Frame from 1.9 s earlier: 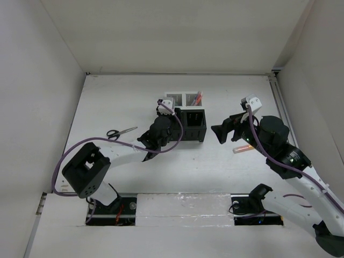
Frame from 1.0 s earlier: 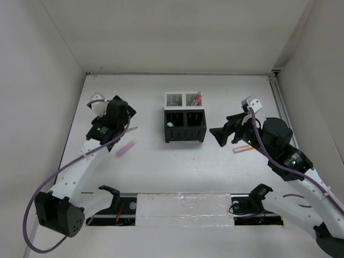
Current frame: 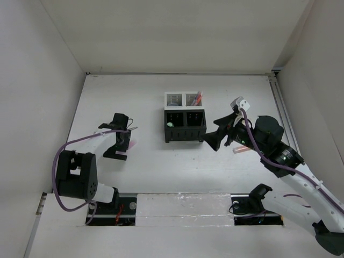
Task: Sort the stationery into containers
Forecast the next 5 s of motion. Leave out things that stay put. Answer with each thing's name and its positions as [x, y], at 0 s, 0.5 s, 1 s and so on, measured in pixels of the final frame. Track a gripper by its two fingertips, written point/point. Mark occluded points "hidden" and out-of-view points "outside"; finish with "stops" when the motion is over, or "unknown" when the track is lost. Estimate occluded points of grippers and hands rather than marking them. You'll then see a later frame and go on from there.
purple highlighter: [126, 148] [126, 149] [126, 147] [122, 130] hidden [171, 102] [175, 107] [175, 110] hidden [174, 121] [174, 121]
robot's left gripper: [125, 157]/[128, 140] [125, 155]/[126, 144] [124, 152]/[125, 149] [118, 114]/[120, 111] [159, 95]/[163, 95] [172, 96]/[175, 97] [173, 107]/[176, 108] [174, 109]/[177, 110] [168, 106]/[185, 110] [160, 102]/[179, 101] [148, 116]/[168, 112]
robot's right gripper: [200, 135]/[213, 122] [200, 135]/[212, 122] [200, 136]/[213, 123] [206, 132]/[220, 119] [208, 128]/[224, 117] [206, 127]/[222, 116] [205, 126]/[221, 116] [203, 126]/[220, 116] [205, 124]/[221, 116] [228, 123]/[247, 130] [254, 130]/[268, 144]

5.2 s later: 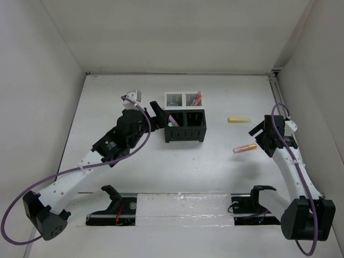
orange highlighter: [245, 148] [245, 148] [248, 150] [241, 140] [220, 106] [188, 104] [177, 111] [173, 119] [174, 121] stops
robot's left gripper: [149, 117]/[168, 113] [154, 119]/[173, 117] [153, 119]/[172, 116] [153, 119]/[172, 117] [147, 121]/[167, 116] [122, 118]/[138, 106] [124, 128]/[140, 119] [125, 124]/[141, 117] [125, 124]/[141, 117] [119, 122]/[136, 114] [118, 123]/[135, 115]
robot's right gripper: [255, 135]/[267, 149] [250, 140]/[260, 152] [253, 146]/[254, 148] [252, 134]/[255, 137] [219, 96]/[223, 95] [182, 99]/[185, 96] [168, 109]/[170, 106] [165, 113]/[170, 105] [168, 109]/[178, 97] [227, 85]/[244, 93] [247, 104]/[259, 116]

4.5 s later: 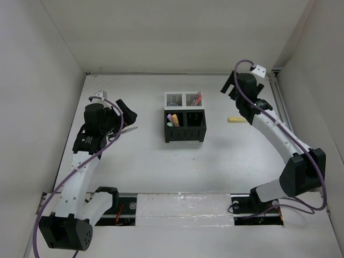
yellow highlighter: [239, 120] [239, 120] [239, 120] [239, 120] [240, 122] [239, 122] [236, 125] [236, 116] [221, 108] [187, 106] [163, 108]
robot's left gripper: [119, 122]/[136, 114] [118, 123]/[135, 115] [124, 124]/[141, 118] [123, 124]/[140, 117] [123, 124]/[140, 117] [123, 124]/[140, 117] [123, 124]/[140, 117] [126, 123]/[142, 118] [141, 114]/[155, 114] [149, 111]/[160, 112] [149, 113]/[160, 114]
robot's right gripper: [227, 85]/[244, 93] [247, 104]/[259, 116] [246, 103]/[260, 115] [244, 117]/[254, 125] [247, 117]/[250, 120] [246, 115]/[249, 118] [243, 118]/[245, 121] [242, 107]/[245, 110] [227, 95]/[230, 97] [190, 92]/[193, 94] [164, 93]/[167, 94]

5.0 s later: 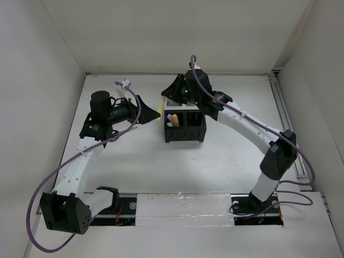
yellow highlighter: [161, 108] [156, 112] [152, 115] [151, 114] [155, 113] [165, 116] [169, 110] [172, 122] [177, 126] stops
robot's left gripper: [149, 113]/[160, 114] [149, 113]/[158, 114] [151, 114]/[155, 114] [154, 116]/[155, 116] [154, 116]/[156, 116] [173, 123]/[174, 122] [173, 112]/[173, 109] [177, 120]/[177, 118] [182, 127]/[182, 124] stops
robot's right gripper: [163, 93]/[167, 94] [157, 97]/[160, 99] [154, 99]/[158, 101] [154, 98]/[157, 100] [184, 92]/[193, 97] [215, 86]/[224, 91] [227, 87]/[236, 93] [229, 93]/[237, 98] [229, 96]/[238, 102] [232, 97]/[240, 102] [232, 98]/[240, 104]

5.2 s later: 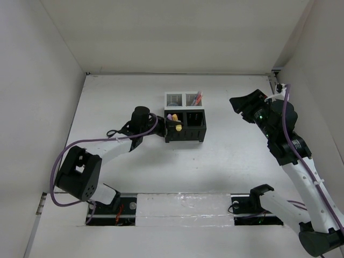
robot's left gripper: [182, 126]/[182, 124] [183, 125]/[184, 120] [185, 127]/[186, 113] [176, 104]/[181, 85] [113, 118]/[121, 99] [98, 148]/[102, 130] [107, 137]/[109, 121] [109, 129]/[110, 118] [111, 130]/[111, 124] [111, 130]/[111, 127] [111, 128]/[112, 127]
robot's right gripper: [232, 98]/[240, 104] [233, 98]/[241, 104] [232, 98]/[241, 104] [232, 98]/[240, 104] [209, 105]/[223, 105] [194, 114]/[209, 109] [199, 114]/[214, 110] [201, 115]/[215, 111] [200, 115]/[214, 111] [201, 115]/[215, 111] [206, 112]/[220, 109]

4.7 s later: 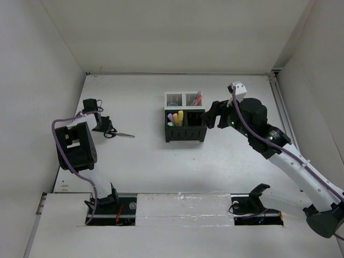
black-handled scissors: [118, 134] [121, 137] [127, 121] [131, 112] [133, 112] [133, 112] [133, 113] [150, 109] [176, 104] [196, 102] [194, 108]
robot's left gripper: [111, 128]/[111, 127] [114, 130]/[114, 129] [115, 107]/[115, 106] [122, 99]/[122, 99] [124, 99]/[125, 98] [125, 99]/[125, 98] [125, 99]/[126, 98] [119, 95]/[128, 81] [117, 104]/[130, 95] [121, 120]/[135, 115] [124, 125]/[137, 120]
robot's right gripper: [202, 114]/[216, 110] [203, 117]/[216, 112] [190, 127]/[199, 117] [164, 124]/[171, 112] [150, 120]/[157, 109] [132, 122]/[139, 111] [129, 114]/[130, 112] [135, 115]/[135, 115] [187, 91]/[187, 91] [192, 103]/[192, 103] [190, 108]/[190, 108]

